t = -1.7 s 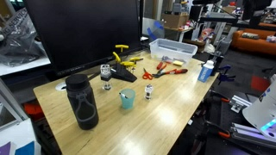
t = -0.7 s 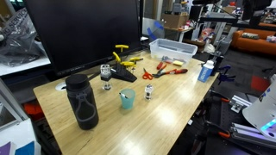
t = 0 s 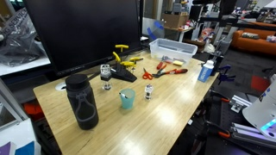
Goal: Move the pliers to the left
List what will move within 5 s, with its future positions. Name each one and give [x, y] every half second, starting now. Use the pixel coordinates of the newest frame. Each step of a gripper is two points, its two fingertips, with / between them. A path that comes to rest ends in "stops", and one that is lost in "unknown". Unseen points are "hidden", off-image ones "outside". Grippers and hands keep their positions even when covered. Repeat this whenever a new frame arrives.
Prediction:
gripper: [220, 23]/[222, 27] [201, 34]/[199, 38] [200, 34]/[198, 38] [183, 53]/[174, 53] [179, 59]/[168, 59] [179, 59]/[168, 59] [172, 64]/[159, 61] [169, 68]/[157, 64] [168, 69]/[157, 64] [164, 73]/[155, 67] [162, 77]/[154, 71]

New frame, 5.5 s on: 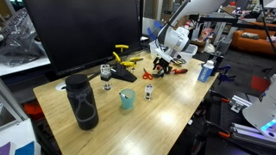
red-handled pliers: [163, 72] [163, 72] [163, 72] [162, 72] [161, 72] [162, 72] [162, 74] [163, 77] [164, 80] stops
gripper: [162, 77]/[154, 70] [165, 79]/[156, 74] [162, 77]/[155, 74] [160, 76]/[156, 74] [160, 78]/[157, 76] [165, 78]/[161, 77] [165, 78]/[160, 78] [170, 83]/[166, 84] [173, 84]/[170, 85] [176, 82]/[171, 84] [177, 80]/[169, 83]

